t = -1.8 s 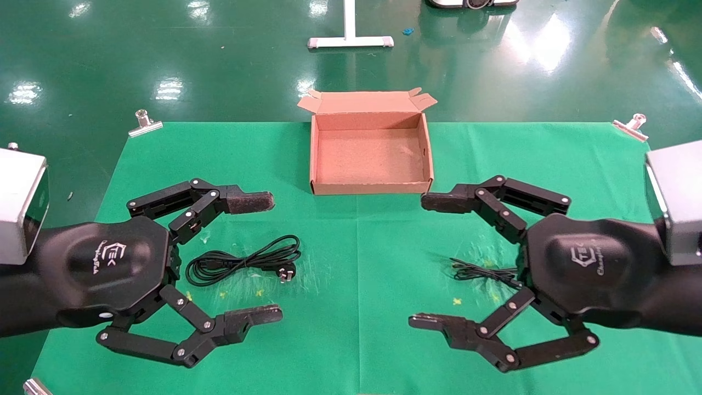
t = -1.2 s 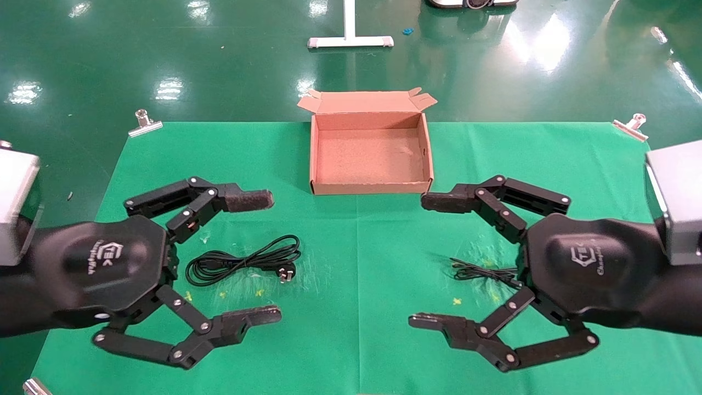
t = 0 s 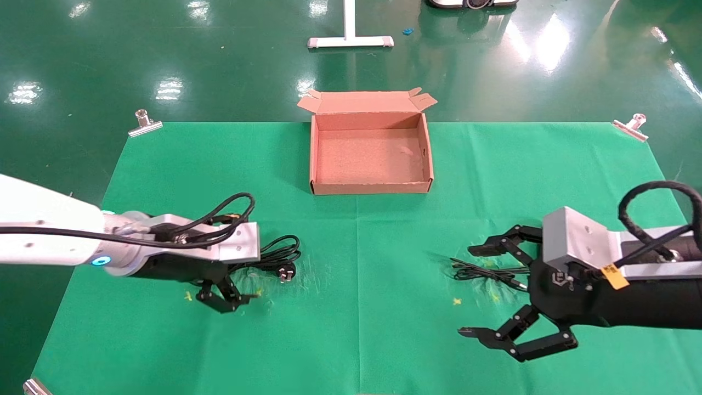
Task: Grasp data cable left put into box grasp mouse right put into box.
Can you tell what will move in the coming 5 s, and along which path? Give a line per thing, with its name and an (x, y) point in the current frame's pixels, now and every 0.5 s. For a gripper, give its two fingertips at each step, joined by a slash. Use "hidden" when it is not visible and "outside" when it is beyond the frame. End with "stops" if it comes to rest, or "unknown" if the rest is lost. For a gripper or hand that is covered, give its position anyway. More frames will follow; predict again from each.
black coiled power cable: (244, 261) (244, 257) (244, 253) (245, 248) (245, 248) (245, 248) (245, 248) (245, 245) (246, 237) (252, 220) (298, 168)
black wired mouse: (529, 274) (529, 274) (529, 274) (529, 274) (529, 274) (529, 274) (529, 274) (529, 274) (529, 275) (527, 267) (531, 240)
robot's left gripper: (249, 294)/(252, 247) (237, 259)/(234, 217) (239, 254)/(234, 213) (240, 249)/(235, 208) (241, 249)/(235, 208) (241, 249)/(235, 208) (241, 250)/(235, 208) (241, 248)/(236, 209) (242, 243)/(238, 215) (242, 232)/(240, 220) (287, 165)/(286, 161)
robot's right gripper: (470, 323)/(476, 261) (477, 324)/(484, 262) (478, 325)/(485, 265) (477, 326)/(484, 267) (488, 321)/(498, 270) (484, 299)/(500, 258) (481, 286)/(499, 250) (480, 285)/(498, 251) (480, 281)/(494, 254) (480, 268)/(486, 257) (488, 213)/(490, 209)

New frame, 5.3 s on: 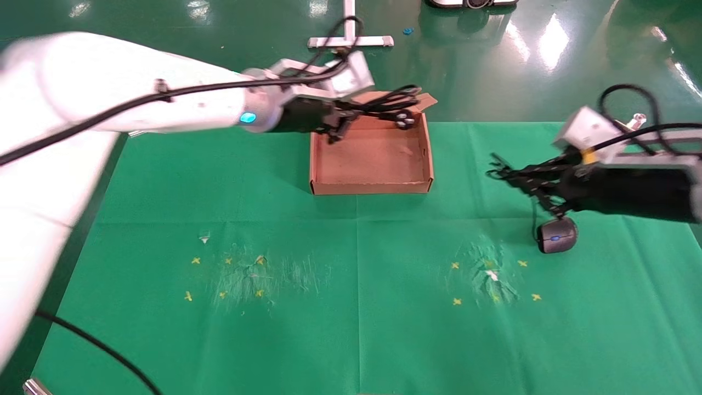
black coiled power cable: (369, 108) (383, 125) (367, 165) stops
black wired mouse: (547, 218) (560, 213) (486, 134) (397, 123) (352, 141) (349, 157) stops
robot's left gripper: (347, 127)/(346, 124) (370, 132)/(369, 127) (314, 102)/(309, 90) (219, 82)/(200, 56) (218, 87)/(191, 51) (218, 88)/(190, 50) (219, 88)/(190, 50) (219, 88)/(190, 50) (219, 88)/(190, 50) (243, 120)/(216, 85) (282, 166)/(257, 133)
robot's right gripper: (518, 183)/(520, 181) (542, 162)/(544, 159) (500, 91)/(501, 88) (394, 62)/(396, 58) (369, 112)/(370, 110) (373, 122)/(375, 116) (369, 147)/(377, 129) (374, 178)/(391, 142) (391, 216)/(410, 163) (419, 281)/(430, 202) (429, 307)/(436, 218)

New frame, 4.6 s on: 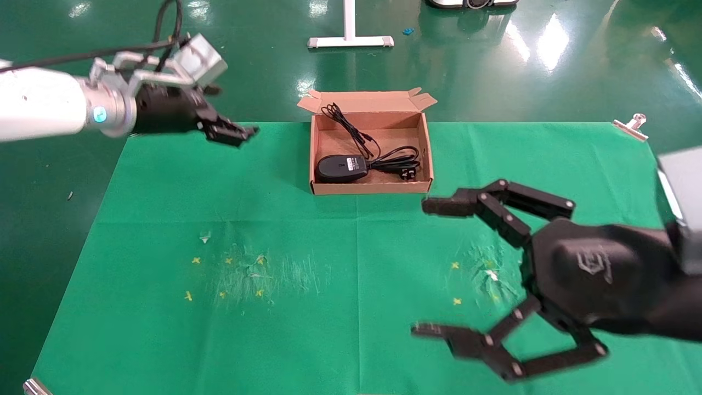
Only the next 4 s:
robot's left gripper: (252, 131)/(226, 97) (287, 173)/(263, 139) (300, 207)/(279, 164) (285, 265)/(273, 195) (260, 325)/(259, 225) (266, 312)/(262, 219) (267, 308)/(263, 217) stops
robot's right gripper: (424, 293)/(433, 209) (429, 307)/(436, 218) stops

